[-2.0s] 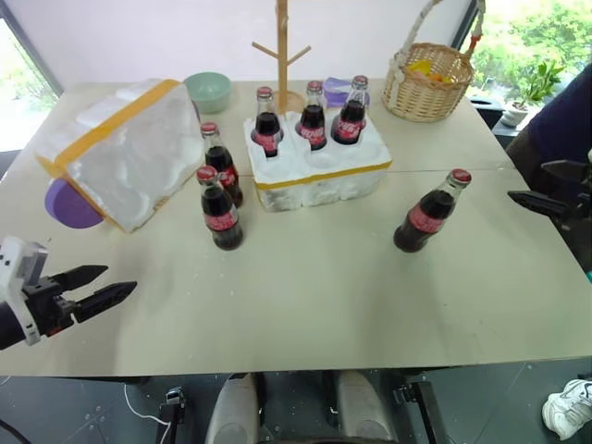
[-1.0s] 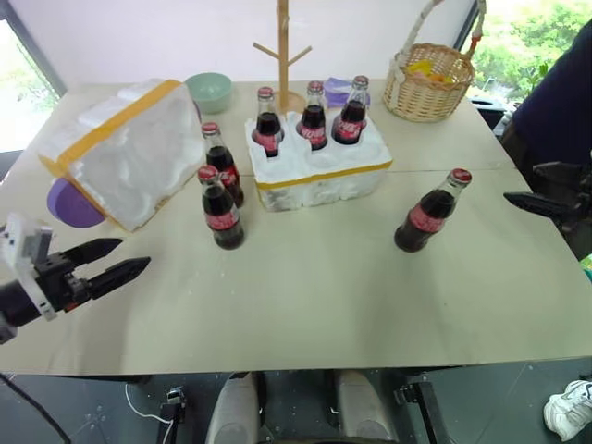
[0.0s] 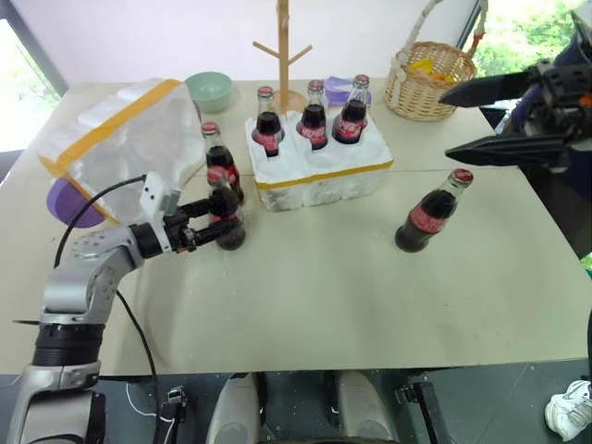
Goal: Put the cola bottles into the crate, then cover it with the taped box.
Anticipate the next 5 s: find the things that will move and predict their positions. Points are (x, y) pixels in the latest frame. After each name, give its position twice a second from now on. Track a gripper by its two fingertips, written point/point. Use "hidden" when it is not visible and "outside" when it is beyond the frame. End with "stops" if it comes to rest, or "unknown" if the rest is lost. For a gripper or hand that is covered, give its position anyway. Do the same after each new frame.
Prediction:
glass cola bottle: (225, 210) (255, 225) (315, 131) (329, 128) (325, 144) (333, 145) (335, 145) (333, 145) (327, 144) (335, 145) (335, 145)
glass cola bottle: (222, 167) (228, 166) (230, 165) (229, 164) (222, 165) (232, 164) (234, 164) (230, 165) (213, 147) (232, 56) (253, 96)
glass cola bottle: (429, 214) (436, 216) (438, 216) (438, 214) (432, 213) (440, 215) (441, 216) (439, 215) (434, 213) (441, 216) (441, 216)
white foam box with yellow tape: (123, 154) (131, 151) (134, 149) (132, 149) (123, 151) (135, 147) (137, 146) (132, 147) (126, 149) (137, 145) (135, 145)
left gripper: (225, 198)/(240, 221) (256, 215)/(268, 238) (316, 127)/(334, 140) (331, 119)/(353, 135) (329, 125)/(356, 150) (206, 150)/(238, 168) (203, 152)/(234, 172) (234, 162)/(258, 178) (219, 142)/(243, 154) (244, 44)/(273, 53) (261, 70)/(289, 85)
right gripper: (438, 100)/(444, 154) (437, 98)/(437, 147) (440, 96)/(433, 142) (443, 103)/(431, 145) (446, 110)/(428, 150) (434, 125)/(422, 168) (424, 136)/(415, 179) (420, 134)/(410, 178) (419, 128)/(407, 171) (429, 122)/(414, 165) (462, 109)/(442, 152)

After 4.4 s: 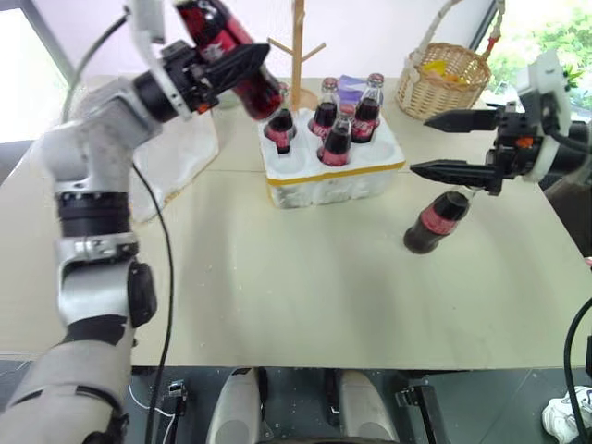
glass cola bottle: (335, 145) (335, 145) (335, 145) (333, 146) (331, 147) (331, 147) (322, 145) (324, 145) (326, 145) (318, 144) (320, 144)
glass cola bottle: (228, 48) (249, 88) (270, 128) (283, 153) (284, 154) (284, 154) (275, 154) (277, 154) (278, 154) (269, 154) (271, 153)
glass cola bottle: (441, 216) (441, 216) (441, 216) (438, 215) (434, 214) (436, 199) (434, 119) (388, 113) (371, 136) (360, 140) (362, 139)
white foam box with yellow tape: (137, 145) (135, 145) (133, 145) (133, 147) (136, 150) (135, 150) (124, 153) (123, 151) (124, 151) (117, 154) (118, 152)
left gripper: (240, 39)/(270, 47) (258, 64)/(286, 78) (275, 90)/(301, 110) (284, 138)/(300, 169) (287, 188)/(290, 231) (290, 180)/(296, 223) (281, 171)/(291, 212) (254, 160)/(269, 198) (246, 157)/(261, 194) (111, 179)/(136, 216) (52, 192)/(48, 202)
right gripper: (423, 124)/(409, 167) (455, 112)/(436, 155) (487, 100)/(464, 143) (507, 144)/(477, 178) (483, 221)/(450, 237) (445, 196)/(418, 208) (430, 120)/(404, 133) (385, 117)/(362, 129) (379, 128)/(355, 143) (440, 101)/(420, 136) (442, 100)/(429, 146)

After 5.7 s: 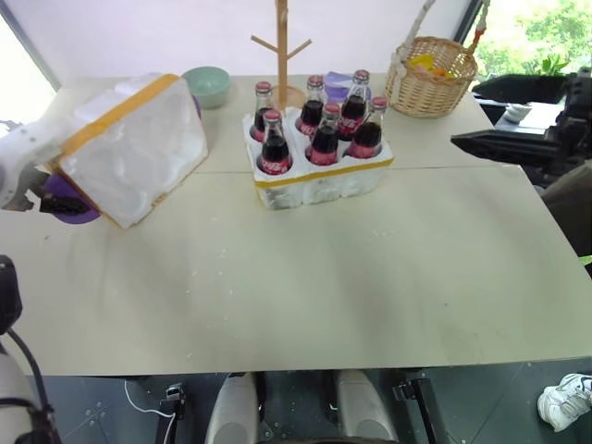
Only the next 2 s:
glass cola bottle: (324, 143) (324, 143) (332, 143) stops
white foam box with yellow tape: (124, 149) (124, 142) (201, 30) (328, 39) (331, 87)
left gripper: (80, 186)/(92, 208) (74, 177)/(83, 196) (144, 69)/(151, 90) (245, 47)/(247, 66) (253, 82)/(255, 97)
right gripper: (471, 89)/(450, 139) (468, 103)/(448, 148) (475, 129)/(450, 166) (482, 141)/(454, 174) (491, 138)/(460, 168)

